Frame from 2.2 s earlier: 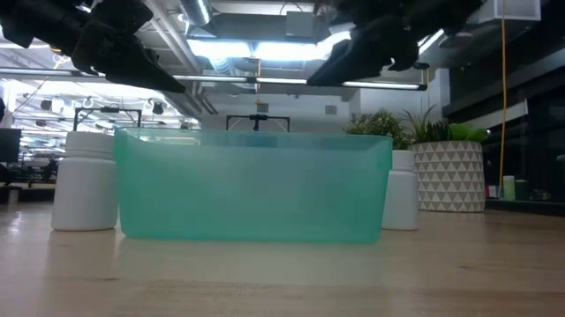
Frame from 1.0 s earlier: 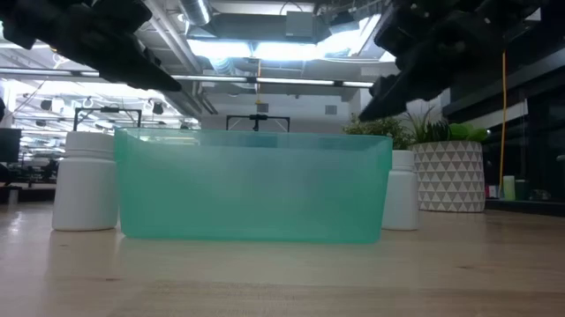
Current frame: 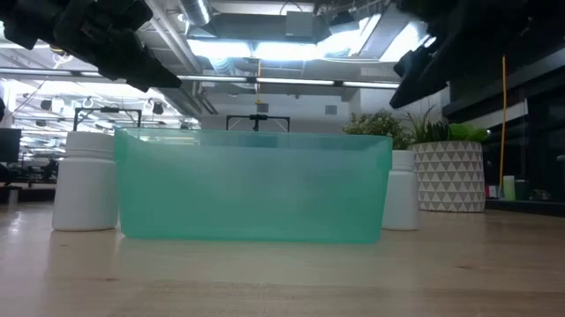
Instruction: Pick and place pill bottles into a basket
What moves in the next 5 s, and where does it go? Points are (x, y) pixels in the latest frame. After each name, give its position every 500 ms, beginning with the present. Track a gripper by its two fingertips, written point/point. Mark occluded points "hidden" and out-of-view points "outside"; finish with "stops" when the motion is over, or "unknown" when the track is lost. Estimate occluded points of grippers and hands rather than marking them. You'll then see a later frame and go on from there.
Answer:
white pill bottle: (394, 191) (394, 191) (394, 191) (395, 191) (392, 179) (371, 117) (339, 91) (313, 132) (288, 157) (259, 154) (261, 164)
robot's right gripper: (425, 87)/(395, 106) (419, 131)/(391, 144) (412, 167)/(383, 172) (405, 165)/(380, 170) (403, 166)/(385, 169) (386, 97)/(373, 105) (348, 72)/(336, 79) (315, 99)/(305, 103) (294, 110)/(285, 113) (260, 127)/(253, 128) (259, 139)/(253, 141)

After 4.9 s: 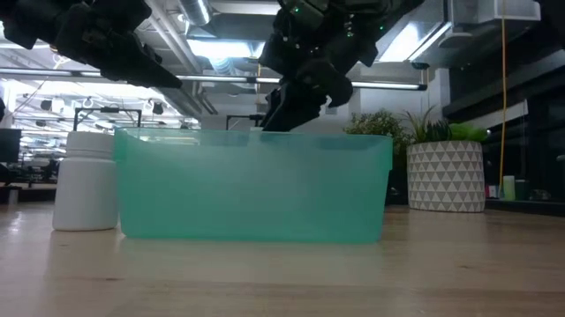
robot's right gripper: (261, 136)/(255, 138) (258, 150)/(252, 152) (261, 159)/(255, 160) (261, 160)/(255, 160) (262, 160)/(255, 161) (262, 160)/(255, 161) (263, 159)/(253, 160) (263, 149)/(254, 150) (286, 106)/(284, 108) (301, 101)/(301, 101) (311, 111)/(311, 111)

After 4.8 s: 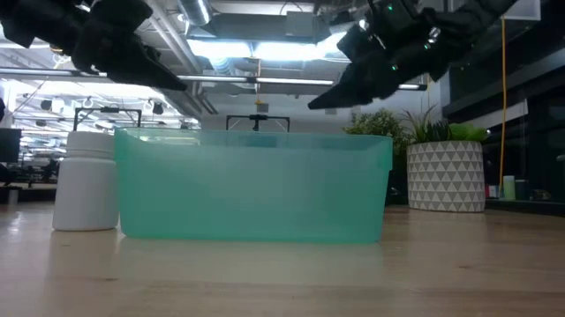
robot's left gripper: (186, 87)/(183, 86) (188, 88)/(184, 82) (199, 125)/(205, 126) (237, 129)/(244, 127) (257, 132)/(265, 131) (255, 135)/(265, 134) (247, 145)/(258, 145) (251, 161)/(262, 163) (249, 173)/(259, 175) stops
robot's right gripper: (308, 105)/(308, 106) (310, 105)/(310, 105) (309, 97)/(309, 97) (311, 104)/(311, 104) (315, 113)/(315, 113) (323, 127)/(322, 127) (320, 122)/(319, 122) stops

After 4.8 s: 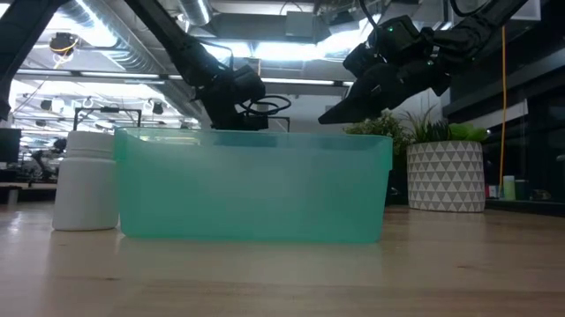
white pill bottle: hidden hidden hidden hidden (252, 98) (246, 97) (230, 123) (219, 148) hidden hidden hidden
robot's left gripper: (248, 172)/(259, 175) (252, 173)/(258, 174) (254, 168)/(259, 169) (254, 106)/(257, 106) (247, 94)/(247, 90) (249, 74)/(244, 67) (239, 103)/(235, 98) (223, 148)/(220, 146) (224, 154)/(222, 154) (227, 166)/(226, 167) (224, 166)/(223, 167)

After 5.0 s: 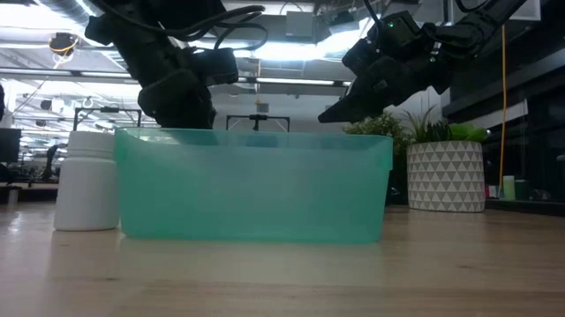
robot's left gripper: (224, 166)/(223, 167) (221, 166)/(221, 167) (224, 162)/(223, 163) (225, 162)/(224, 162) (226, 135)/(223, 132) (195, 111)/(189, 110) (173, 116)/(171, 116) (153, 102)/(153, 102) (168, 87)/(156, 82) (176, 81)/(140, 65) (164, 65)/(127, 38)

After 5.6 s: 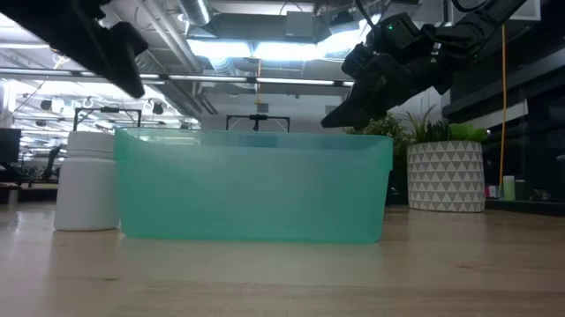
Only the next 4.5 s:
white pill bottle: (89, 182) (89, 182) (89, 182) (92, 182) (94, 182) (93, 181) (114, 169) (171, 141) (227, 114) (261, 97)
robot's left gripper: (142, 98)/(108, 79) (119, 136)/(77, 123) (114, 157)/(71, 151) (120, 156)/(79, 151) (123, 154)/(93, 149) (124, 152)/(101, 149) (116, 127)/(92, 123) (141, 66)/(125, 57) (222, 38)/(214, 29) (266, 105)/(262, 102)
robot's right gripper: (322, 123)/(321, 124) (329, 134)/(328, 134) (329, 134)/(328, 134) (329, 134)/(328, 134) (329, 134)/(328, 134) (329, 134)/(328, 134) (329, 134)/(328, 134) (328, 133)/(328, 134) (329, 133)/(328, 134) (332, 137)/(331, 138)

